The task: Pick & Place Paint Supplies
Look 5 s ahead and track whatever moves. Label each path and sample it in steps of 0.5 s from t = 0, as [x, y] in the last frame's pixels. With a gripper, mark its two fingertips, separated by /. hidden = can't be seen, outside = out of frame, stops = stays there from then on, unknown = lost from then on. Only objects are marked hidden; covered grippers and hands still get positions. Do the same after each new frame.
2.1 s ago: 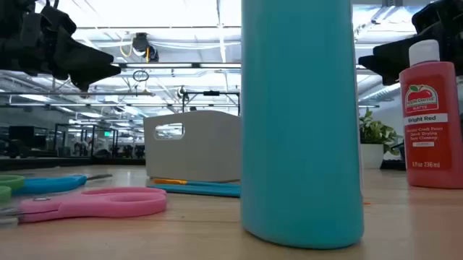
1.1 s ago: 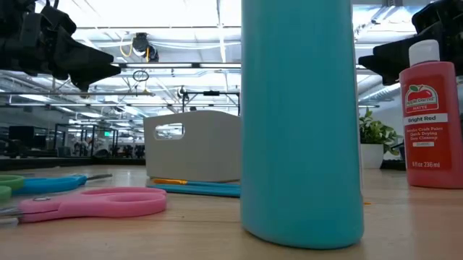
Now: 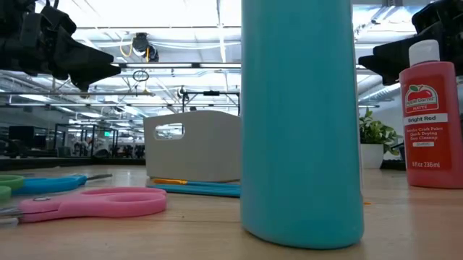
robot's left gripper: [121, 70]/[113, 60] [121, 70]/[113, 60] [121, 71]/[113, 60] [121, 70]/[113, 60] [121, 71]/[113, 60] [121, 70]/[113, 60] [121, 70]/[113, 60] [121, 60]/[114, 40] outside outside outside

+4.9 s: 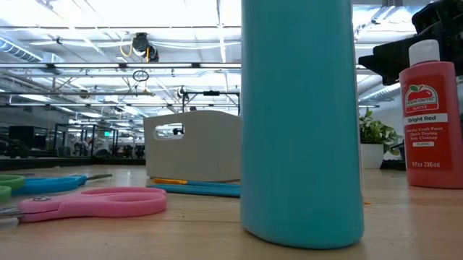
green paint bottle: hidden hidden hidden hidden hidden hidden hidden [124, 25] [168, 47] [203, 70] [204, 98]
robot's left gripper: outside outside outside outside outside outside outside outside [165, 31]/[170, 26] [189, 54]/[193, 49] [195, 81]/[198, 78]

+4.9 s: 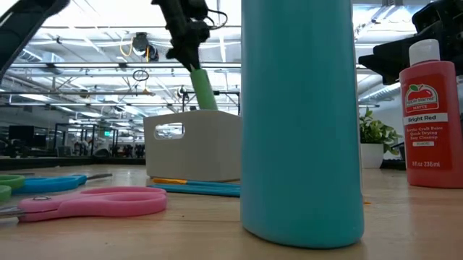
green paint bottle: [204, 92] [203, 121] [203, 123] [203, 124] [203, 126] [205, 126] [206, 131] stops
robot's left gripper: [193, 74]/[197, 71] [196, 100]/[199, 99] [195, 104]/[198, 103] [186, 104]/[188, 103] [197, 104]/[200, 102] [199, 106]/[202, 105] [198, 113]/[201, 113] [202, 113]/[210, 111] [196, 81]/[204, 77] [194, 1]/outside [162, 16]/[154, 1]

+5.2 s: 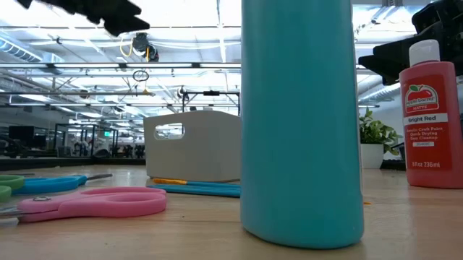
red paint bottle: [431, 118] [431, 118] [431, 118] [431, 118] [431, 117] [430, 117] [429, 116] [423, 116] [404, 117] [408, 112] [405, 95]
robot's left gripper: [150, 26]/[141, 12] [145, 36]/[139, 21] [148, 46]/[143, 29] stops
robot's right gripper: [377, 61]/[363, 69] [377, 60]/[363, 69] [379, 17]/[364, 36] [398, 39]/[370, 63] [434, 120]/[410, 137] outside/[439, 167] outside/[425, 175] outside/[419, 184] [456, 161]/[415, 171] [452, 168]/[422, 173] [444, 147]/[415, 152]

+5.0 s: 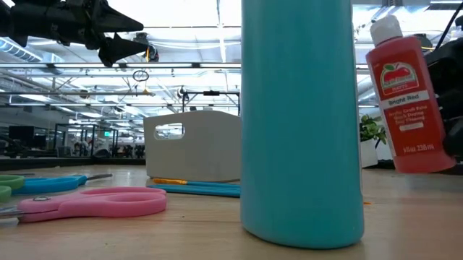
red paint bottle: [407, 98] [382, 47] [360, 3] hidden hidden hidden hidden hidden hidden hidden [234, 20]
robot's left gripper: [148, 47]/[143, 27] [149, 44]/[144, 23] [173, 38]/[173, 15] [220, 20]/outside outside outside outside [290, 5]/outside [293, 16]/outside [289, 13]/[291, 4] outside
robot's right gripper: [444, 149]/[416, 154] [400, 91]/[381, 99] [365, 15]/[354, 28] [323, 5]/[319, 17] [312, 48]/[311, 55] [313, 62]/[312, 68] [315, 69]/[315, 74] [316, 72]/[316, 77] [318, 75]/[317, 80] [318, 74]/[318, 81] [317, 69]/[316, 80]

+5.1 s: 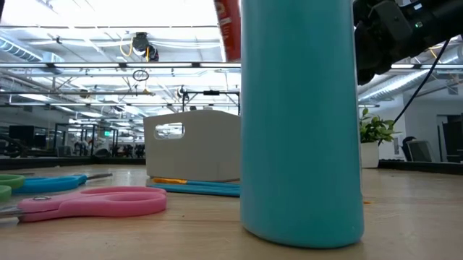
red paint bottle: [234, 20] [217, 53] [200, 85] [186, 113] [185, 119] [185, 126] [184, 129] stops
robot's left gripper: outside [198, 33]/[202, 31] [190, 71]/[194, 69] [187, 92]/[192, 90] [185, 104]/[189, 103] [185, 109]/[189, 108] [186, 109]/[190, 108] [186, 109]/[190, 108] [187, 113]/[192, 112] [181, 106]/[194, 102] [150, 55]/[161, 43]

